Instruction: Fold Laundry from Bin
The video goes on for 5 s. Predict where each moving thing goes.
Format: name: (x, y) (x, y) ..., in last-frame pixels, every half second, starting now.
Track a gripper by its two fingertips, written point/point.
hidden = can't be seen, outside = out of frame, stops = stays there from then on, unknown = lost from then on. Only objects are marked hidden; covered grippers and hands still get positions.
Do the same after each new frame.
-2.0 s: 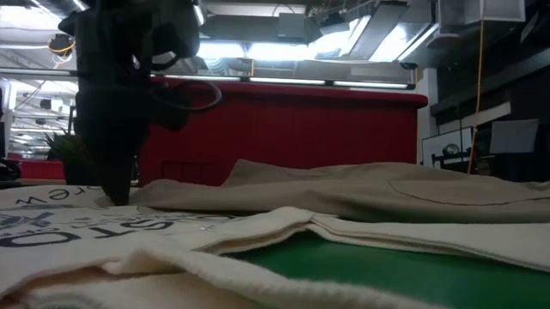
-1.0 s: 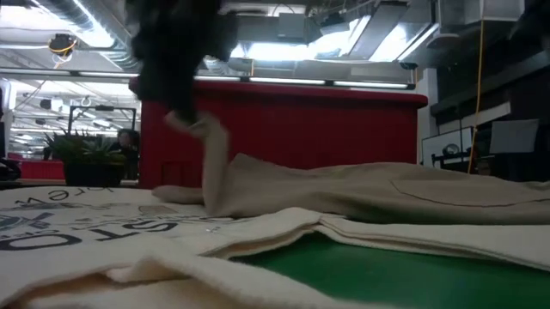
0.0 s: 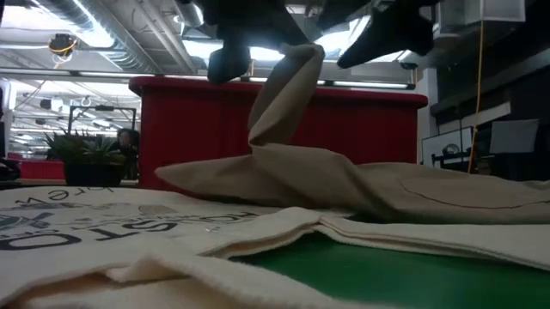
khaki garment: (363, 179) (363, 178) (361, 176) (361, 176) (361, 176) (362, 176) (363, 173) (365, 171) (357, 144) (387, 118) (423, 102)
left gripper: (309, 48)/(303, 47) (310, 46)/(304, 45) (313, 42)/(304, 46) (258, 0)/(239, 58) (168, 148)/(159, 144) (174, 181)/(168, 179) (205, 139)/(198, 138) (235, 97)/(229, 96) (297, 18)/(290, 19) (346, 5)/(340, 5) (396, 0)/(390, 0)
right gripper: (339, 65)/(320, 27) (321, 77)/(302, 40) (311, 62)/(304, 52) (311, 63)/(304, 55) (311, 63)/(304, 55) (311, 63)/(304, 55) (313, 61)/(307, 53) (315, 58)/(309, 51) (345, 36)/(340, 29) (418, 10)/(413, 8) outside

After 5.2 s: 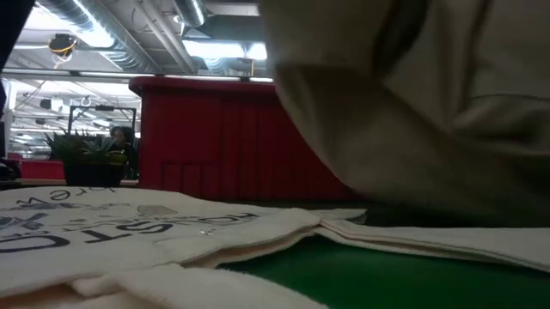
khaki garment: (438, 99) (463, 99) (472, 104) (476, 112) (480, 119) (480, 118) (478, 114) (476, 113) stops
left gripper: (417, 0)/(411, 0) (442, 0)/(435, 0) (447, 8)/(440, 9) (447, 18)/(439, 20) (447, 28)/(438, 30) (449, 31)/(438, 35) (449, 20)/(436, 27) (451, 9)/(438, 16) (457, 3)/(444, 8) (460, 0)/(448, 2) (456, 0)/(446, 0)
right gripper: outside outside outside outside (507, 30)/(500, 24) (510, 32)/(502, 24) (522, 31)/(513, 22) (532, 27)/(524, 19) (539, 23)/(530, 15) (542, 21)/(534, 14) (543, 21)/(535, 14)

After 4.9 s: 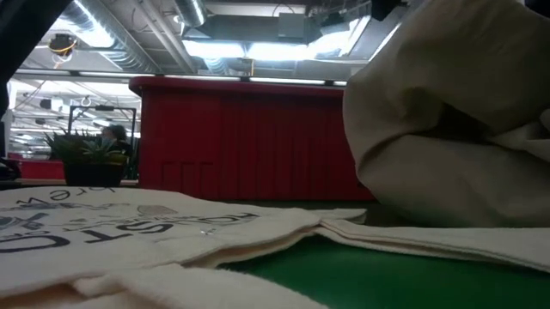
khaki garment: (474, 113) (468, 118) (467, 118) (467, 118) (468, 119) (468, 121) (473, 113) (486, 90) (490, 94) (505, 125) (515, 150)
left gripper: (460, 0)/(449, 0) (443, 0)/(435, 0) (435, 0)/(427, 0) (435, 0)/(428, 0) (425, 5)/(418, 4) (400, 27)/(392, 26) (385, 41)/(376, 39) outside outside (463, 30)/(455, 31) (465, 92)/(455, 93)

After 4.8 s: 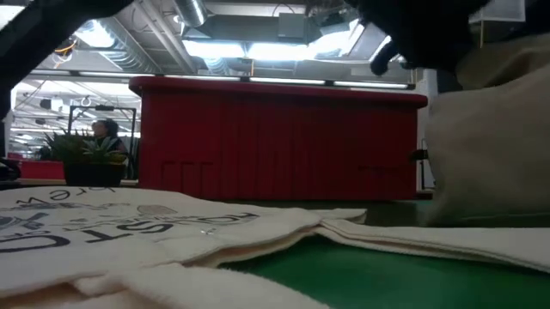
khaki garment: (514, 144) (516, 159) (516, 164) (517, 169) (516, 171) (514, 173) (509, 179) (483, 183) (472, 176) (472, 178) (476, 180)
left gripper: (468, 76)/(460, 77) (460, 116)/(449, 118) (471, 86)/(458, 90) (483, 56)/(467, 61) (506, 85)/(488, 86) (518, 129)/(500, 124) (479, 171)/(466, 167) (383, 193)/(375, 190) (351, 152)/(345, 150) (357, 94)/(349, 95) (361, 134)/(353, 133)
right gripper: outside outside outside outside outside outside (543, 122)/(537, 116) (510, 122)/(502, 110) (501, 131)/(492, 119) (479, 80)/(482, 72) (484, 116)/(480, 109)

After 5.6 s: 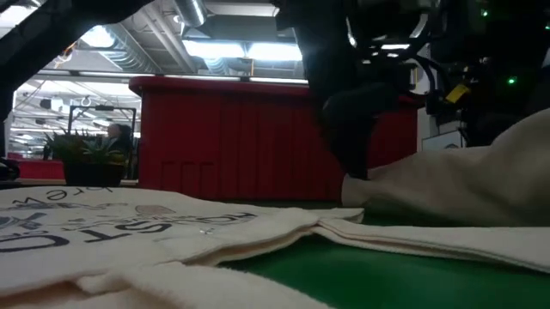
khaki garment: (481, 182) (482, 179) (483, 176) (482, 179) (487, 189) (490, 192) (491, 190) (492, 188) (492, 186) (489, 183) (486, 179)
left gripper: (365, 182)/(358, 179) (386, 149)/(374, 149) (407, 116)/(390, 118) (481, 132)/(458, 131) (522, 161)/(502, 159) (514, 181)/(492, 182) (480, 194)/(453, 202) (478, 178)/(450, 191) (460, 146)/(438, 154) (418, 164)/(397, 169) (417, 164)/(399, 170)
right gripper: (490, 159)/(477, 154) (498, 139)/(495, 133) (505, 120)/(512, 112) (524, 130)/(533, 121) outside outside outside outside outside (546, 146)/(540, 137) (539, 149)/(531, 141)

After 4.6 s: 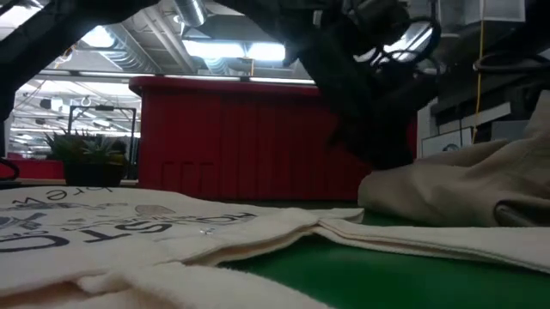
khaki garment: (488, 182) (486, 179) (486, 179) (489, 179) (490, 179) (489, 179) (488, 179) (484, 189) (482, 195) stops
left gripper: (409, 170)/(388, 174) (419, 163)/(402, 169) (390, 146)/(382, 144) (379, 180)/(369, 181) (364, 182)/(352, 182) (412, 139)/(397, 142) (480, 96)/(460, 104) (511, 145)/(470, 147) (500, 143)/(456, 146) (482, 87)/(450, 95) (471, 53)/(447, 65)
right gripper: (546, 146)/(540, 137) (537, 150)/(528, 142) (503, 133)/(516, 133) (481, 155)/(493, 155) (460, 155)/(472, 155) (486, 139)/(498, 139) (524, 126)/(535, 124) outside outside outside outside

